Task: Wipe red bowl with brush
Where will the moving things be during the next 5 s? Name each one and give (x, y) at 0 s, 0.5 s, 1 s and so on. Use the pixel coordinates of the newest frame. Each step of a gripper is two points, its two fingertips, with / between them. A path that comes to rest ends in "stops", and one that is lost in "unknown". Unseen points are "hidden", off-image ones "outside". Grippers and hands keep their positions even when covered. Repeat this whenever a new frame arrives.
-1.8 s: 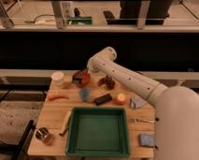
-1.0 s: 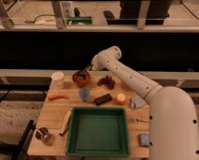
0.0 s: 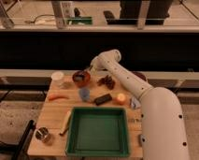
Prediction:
black-handled brush: (84, 73) (84, 75) (84, 76) (86, 75) (88, 74) (89, 72) (86, 72) (85, 73) (85, 74) (86, 74) (87, 73)
robot's right gripper: (91, 67)/(91, 66) (91, 68)/(91, 67) (91, 70)/(91, 69) (93, 69)/(93, 68) (94, 68)/(94, 67) (96, 66)/(96, 65) (93, 65)/(93, 64) (90, 66)/(90, 65) (90, 67)/(90, 66) (92, 68)/(92, 67) (94, 68)/(93, 67)

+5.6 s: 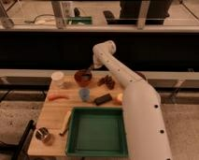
black-handled brush: (89, 72) (86, 71) (85, 73) (85, 74) (88, 74) (88, 72) (86, 71) (85, 72) (84, 73) stops
robot's right gripper: (95, 65)/(95, 64) (93, 64)/(93, 63) (90, 66)/(90, 65) (91, 67)/(90, 66) (93, 67)/(93, 66) (94, 65)/(94, 64) (93, 64)/(93, 63) (91, 65)/(90, 64) (89, 66)/(89, 65) (91, 67)/(91, 66) (91, 67)/(91, 66)

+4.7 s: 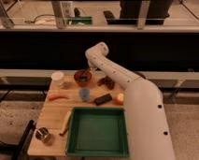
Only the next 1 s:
robot's right gripper: (91, 67)/(91, 66) (91, 68)/(90, 65) (90, 72)/(87, 59)

